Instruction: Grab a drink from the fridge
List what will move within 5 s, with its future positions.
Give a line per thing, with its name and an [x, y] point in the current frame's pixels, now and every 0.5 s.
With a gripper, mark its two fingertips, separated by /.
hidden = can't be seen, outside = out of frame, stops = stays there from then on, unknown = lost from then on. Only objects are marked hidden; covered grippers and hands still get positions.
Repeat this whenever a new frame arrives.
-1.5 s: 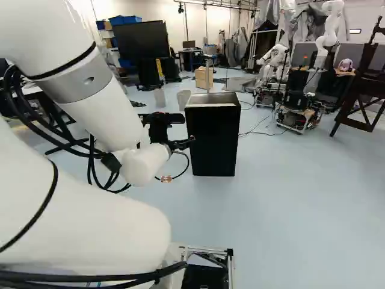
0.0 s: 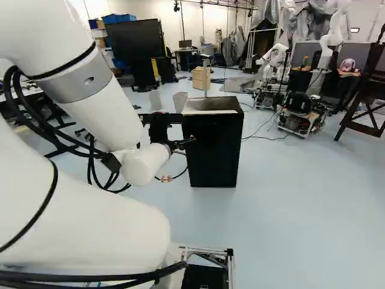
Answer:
black mini fridge door: [213, 150] [214, 154] [215, 158] stops
gripper with orange fingertips: [195, 138]/[171, 125] [195, 138]/[171, 125] [195, 138]/[171, 125] [195, 138]/[171, 124] [194, 137]/[170, 124] [191, 135]/[167, 123] [188, 134]/[163, 123] [187, 133]/[161, 123] [186, 134]/[160, 125] [185, 137]/[161, 128] [183, 139]/[162, 129]

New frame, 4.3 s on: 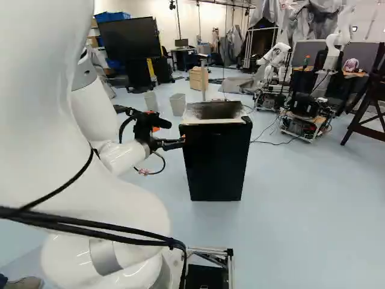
gripper with orange fingertips: [185, 137]/[161, 128] [184, 138]/[162, 129] [183, 139]/[163, 130] [181, 140]/[164, 131] [176, 137]/[161, 126] [176, 134]/[161, 123] [177, 137]/[162, 126] [179, 140]/[164, 129] [180, 141]/[166, 131] [181, 140]/[168, 129] [183, 140]/[171, 129]

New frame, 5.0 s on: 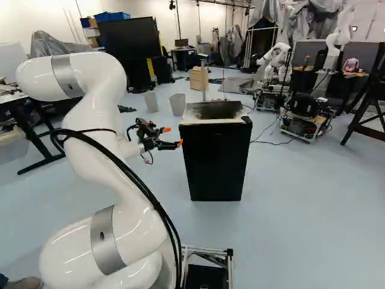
gripper with orange fingertips: [183, 140]/[171, 129] [184, 141]/[174, 129] [186, 141]/[176, 129] [188, 141]/[178, 128] [189, 140]/[179, 129] [190, 139]/[180, 129] [190, 139]/[180, 129] [191, 140]/[181, 130] [193, 141]/[181, 130] [194, 142]/[181, 132] [194, 144]/[182, 134]

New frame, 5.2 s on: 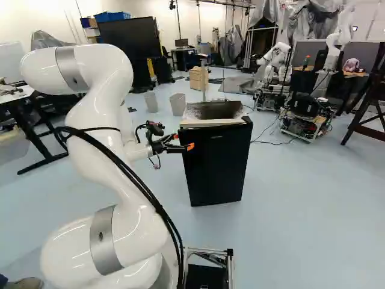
black mini fridge door: [215, 163] [215, 165] [215, 167] [216, 168] [216, 170] [218, 171] [222, 173] [224, 174] stops
gripper with orange fingertips: [194, 144]/[182, 135] [194, 147]/[182, 137] [192, 151]/[180, 143] [192, 151]/[181, 143] [195, 151]/[182, 143] [200, 151]/[186, 142] [205, 154]/[193, 143] [207, 158]/[195, 148] [204, 162]/[191, 154] stops

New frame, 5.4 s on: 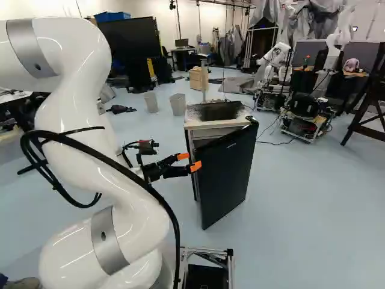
black mini fridge door: [224, 175] [224, 175] [224, 175] [224, 175] [224, 175] [224, 175] [224, 175] [224, 175] [224, 175] [227, 178] [233, 183]
gripper with orange fingertips: [202, 163]/[189, 155] [196, 164]/[183, 156] [188, 163]/[177, 154] [187, 162]/[180, 149] [189, 160]/[186, 143] [192, 158]/[194, 139] [198, 159]/[201, 139] [201, 160]/[205, 140] [204, 162]/[208, 141] [210, 167]/[217, 145] [218, 171]/[228, 150]

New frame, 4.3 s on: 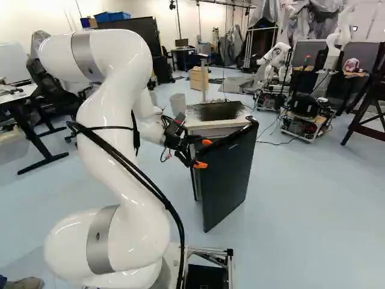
black mini fridge door: [226, 176] [230, 181] [238, 185] [247, 188] [257, 191] [266, 191] [269, 191] stops
gripper with orange fingertips: [208, 166]/[212, 143] [215, 170]/[223, 149] [224, 174]/[236, 152] [236, 179]/[251, 157] [249, 184]/[267, 162] [259, 188]/[281, 167] [262, 188]/[281, 166] [265, 181]/[271, 159] [268, 173]/[262, 151] [262, 163]/[248, 144] [254, 152]/[236, 139]

